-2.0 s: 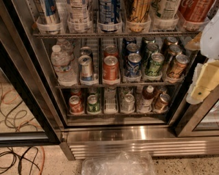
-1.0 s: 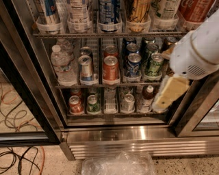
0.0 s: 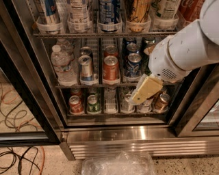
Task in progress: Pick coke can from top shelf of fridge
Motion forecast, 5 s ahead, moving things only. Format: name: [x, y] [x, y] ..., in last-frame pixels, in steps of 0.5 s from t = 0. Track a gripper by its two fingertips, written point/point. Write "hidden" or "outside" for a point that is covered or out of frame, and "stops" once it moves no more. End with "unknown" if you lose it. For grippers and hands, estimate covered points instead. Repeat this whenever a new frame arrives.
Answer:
robot gripper: [130, 103]/[144, 51] [119, 101]/[143, 60] [107, 101]/[138, 67] [94, 101]/[132, 73] [96, 106]/[138, 85] [95, 102]/[138, 83] [97, 101]/[140, 82] [102, 104]/[146, 85] [106, 106]/[151, 88] [107, 109]/[153, 92] [102, 112]/[148, 95]

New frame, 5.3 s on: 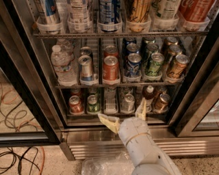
robot gripper: [99, 115]/[144, 98] [98, 110]/[145, 96] [98, 106]/[147, 93] [106, 94]/[158, 86] [116, 89]/[171, 83] [126, 83]/[186, 78] [132, 76]/[194, 69] [139, 68]/[203, 63] [147, 60]/[213, 57] [152, 53]/[218, 52] [151, 49]/[218, 51]

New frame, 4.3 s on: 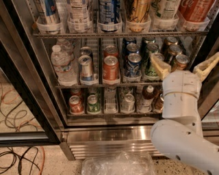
robot gripper: [152, 54]/[218, 53] [151, 50]/[218, 51] [151, 46]/[218, 50] [151, 43]/[218, 48] [149, 39]/[217, 44] [148, 35]/[216, 40] [146, 35]/[214, 38] [146, 33]/[214, 33] [150, 24]/[218, 20] [156, 24]/[218, 27] [163, 23]/[218, 33]

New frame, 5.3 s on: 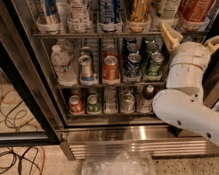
red Coca-Cola can: [196, 8] [196, 8] [196, 8] [196, 8] [196, 8] [196, 7] [197, 7] [198, 7] [199, 6] stops
robot gripper: [163, 23]/[218, 33] [168, 14]/[218, 27] [177, 9]/[218, 20] [189, 8]/[218, 15] [185, 8]/[218, 16] [191, 7]/[218, 13] [183, 5]/[218, 12] [185, 1]/[218, 7] [187, 0]/[218, 3] stops

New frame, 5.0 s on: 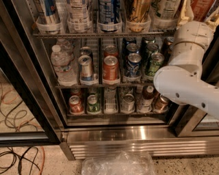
red Coca-Cola can: [201, 6] [201, 5] [201, 5] [201, 5] [201, 5] [201, 5] [204, 1] [206, 0] [208, 0] [205, 0] [204, 0]
robot gripper: [188, 0]/[218, 2] [188, 0]/[218, 1] [188, 0]/[218, 0] [188, 0]/[218, 0] [188, 0]/[218, 0] [188, 0]/[218, 0] [191, 0]/[218, 0] [194, 0]/[218, 0] [195, 0]/[218, 0] [192, 0]/[218, 0] [191, 0]/[218, 0]

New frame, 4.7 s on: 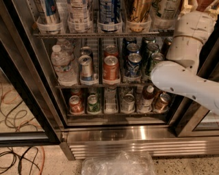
red Coca-Cola can: [205, 0] [204, 0] [203, 1] [202, 2] [202, 0] [202, 3] [197, 9] [192, 14] [192, 12] [192, 19] [189, 23]
robot gripper: [191, 0]/[218, 0] [191, 0]/[218, 0] [189, 0]/[218, 0] [187, 0]/[218, 0] [187, 0]/[218, 0] [187, 0]/[218, 3] [182, 3]/[214, 4] [177, 5]/[209, 4] [178, 3]/[210, 2] [176, 14]/[209, 9] [171, 21]/[204, 11]

